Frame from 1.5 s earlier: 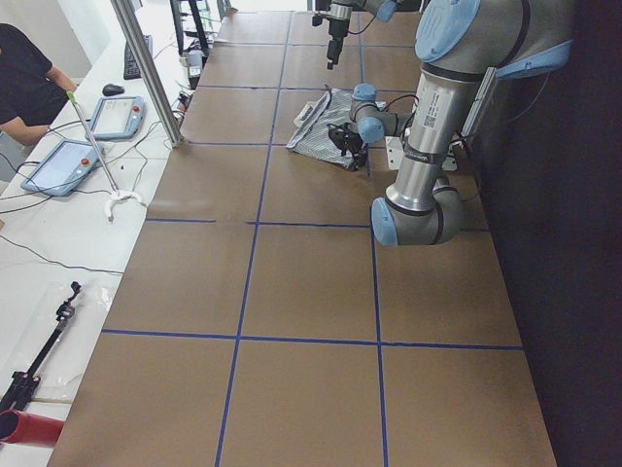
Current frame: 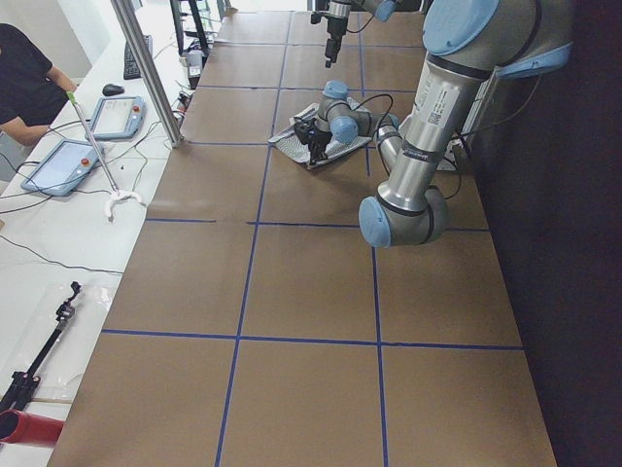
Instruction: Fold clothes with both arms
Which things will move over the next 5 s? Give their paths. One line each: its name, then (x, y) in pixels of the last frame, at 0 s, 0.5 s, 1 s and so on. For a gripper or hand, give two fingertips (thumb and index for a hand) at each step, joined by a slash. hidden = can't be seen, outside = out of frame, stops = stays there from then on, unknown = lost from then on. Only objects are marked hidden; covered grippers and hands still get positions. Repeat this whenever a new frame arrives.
striped shirt: (319, 136) (309, 140) (299, 144) (293, 146) (291, 146) stops
robot's left gripper: (315, 165)/(315, 164) (277, 162)/(277, 162) (245, 155)/(245, 154) (229, 157)/(229, 155) (217, 166)/(218, 149) (229, 166)/(230, 147) (247, 160)/(250, 141) (251, 160)/(254, 140) stops
robot's right gripper: (327, 69)/(333, 64) (326, 70)/(331, 65) (324, 72)/(330, 67) (324, 72)/(329, 67) (320, 77)/(326, 72) (311, 96)/(316, 88) (310, 119)/(313, 107) (321, 131)/(322, 116) (326, 132)/(326, 117) (327, 131)/(327, 115) (325, 127)/(325, 110)

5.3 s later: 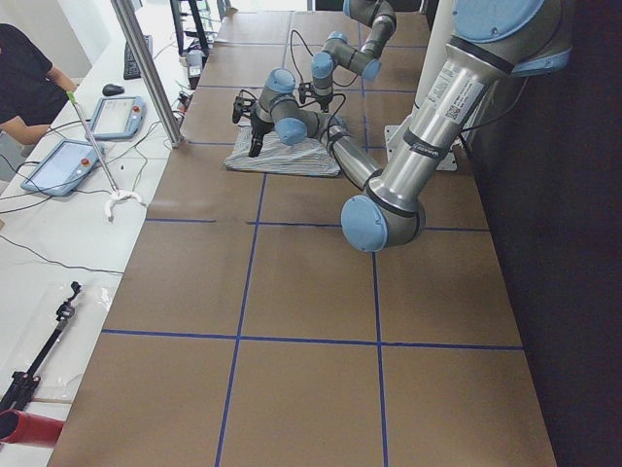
hand on the left: outside outside outside outside (17, 62)/(23, 57) (39, 67)/(48, 67) (42, 70)/(49, 68) stops
hand on the right: outside outside outside outside (7, 18)/(1, 18) (5, 19)/(0, 19) (11, 53)/(9, 58) (17, 87)/(19, 97) (21, 114)/(26, 128) (21, 111)/(25, 124) (19, 109)/(23, 121)
robot's left gripper: (251, 156)/(254, 137) (252, 155)/(255, 135) (252, 156)/(255, 136) (252, 157)/(255, 137) (251, 157)/(254, 137) (251, 156)/(255, 136) (251, 155)/(255, 135) (251, 152)/(255, 132) (252, 152)/(255, 132) (271, 156)/(269, 135) (318, 169)/(309, 152)
robot's right gripper: (325, 124)/(325, 107) (325, 117)/(325, 99) (312, 118)/(311, 101) (294, 129)/(293, 113) (296, 131)/(295, 114) (297, 129)/(296, 112) (295, 124)/(295, 107) (294, 116)/(294, 99) (282, 108)/(282, 91) (290, 95)/(289, 80) (298, 95)/(297, 82)

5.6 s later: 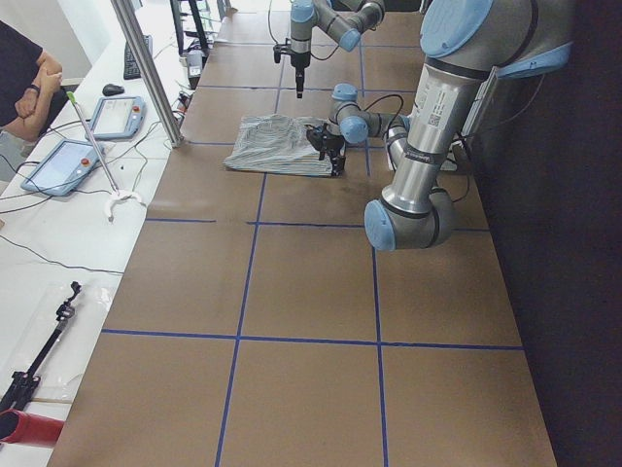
hand on the left: (44, 71)/(49, 67) (66, 87)/(70, 90) outside outside outside outside outside outside outside outside outside
robot's left gripper: (333, 176)/(322, 162) (336, 178)/(325, 164) (337, 179)/(326, 167) (334, 177)/(328, 170) (332, 172)/(331, 171) (331, 168)/(330, 168) (329, 162)/(329, 161) (329, 158)/(329, 157) stops
robot's right gripper: (299, 98)/(299, 87) (299, 98)/(299, 86) (299, 98)/(299, 86) (299, 98)/(299, 86) (299, 98)/(299, 86) (307, 106)/(312, 95) (317, 117)/(331, 110) (322, 128)/(339, 121) (327, 133)/(344, 126) (329, 137)/(346, 130) (331, 139)/(348, 132)

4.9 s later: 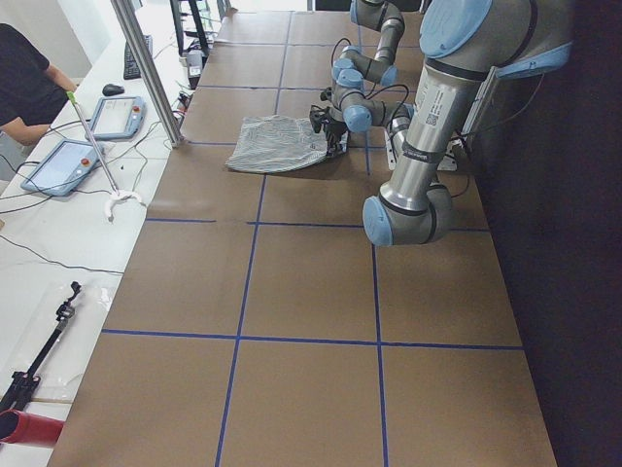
striped shirt: (285, 144) (285, 144) (285, 144) (286, 144) (286, 144) (287, 144) (294, 146) (301, 148) (303, 149) (299, 150) (297, 151)
robot's left gripper: (329, 156)/(329, 155) (329, 156)/(329, 155) (329, 156)/(329, 155) (329, 155)/(329, 154) (329, 155)/(329, 154) (330, 155)/(329, 154) (345, 153)/(344, 151) (362, 150)/(362, 149) (350, 152)/(349, 150) (339, 150)/(339, 149) (329, 152)/(328, 151)
robot's right gripper: (331, 139)/(348, 132) (330, 139)/(347, 133) (332, 139)/(344, 134) (333, 138)/(343, 135) (337, 137)/(339, 136) (337, 135)/(339, 135) (341, 131)/(343, 130) (350, 128)/(351, 127) (342, 125)/(344, 125) (318, 121)/(320, 121) (304, 127)/(305, 127)

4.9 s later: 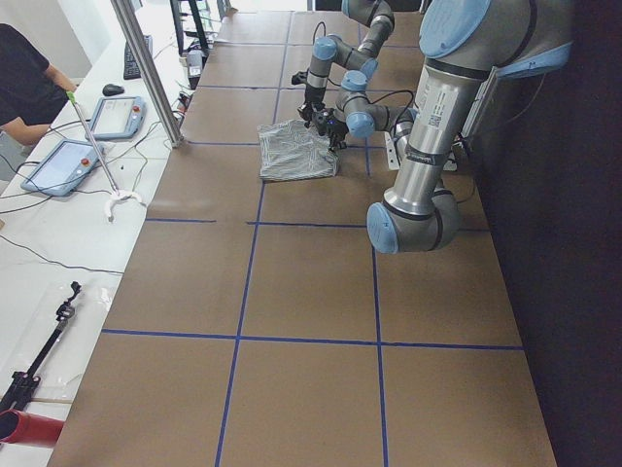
robot's left gripper: (333, 152)/(333, 151) (292, 161)/(291, 159) (252, 180)/(249, 166) (252, 178)/(250, 159) (222, 192)/(226, 172) (197, 241)/(214, 219) (212, 295)/(235, 271) (223, 316)/(246, 291) (241, 335)/(261, 307) (256, 333)/(273, 303) (260, 330)/(276, 299)
robot's right gripper: (308, 128)/(309, 127) (282, 128)/(284, 128) (244, 121)/(255, 117) (233, 103)/(247, 98) (242, 54)/(250, 44) (275, 14)/(274, 4) outside (312, 1)/outside stops

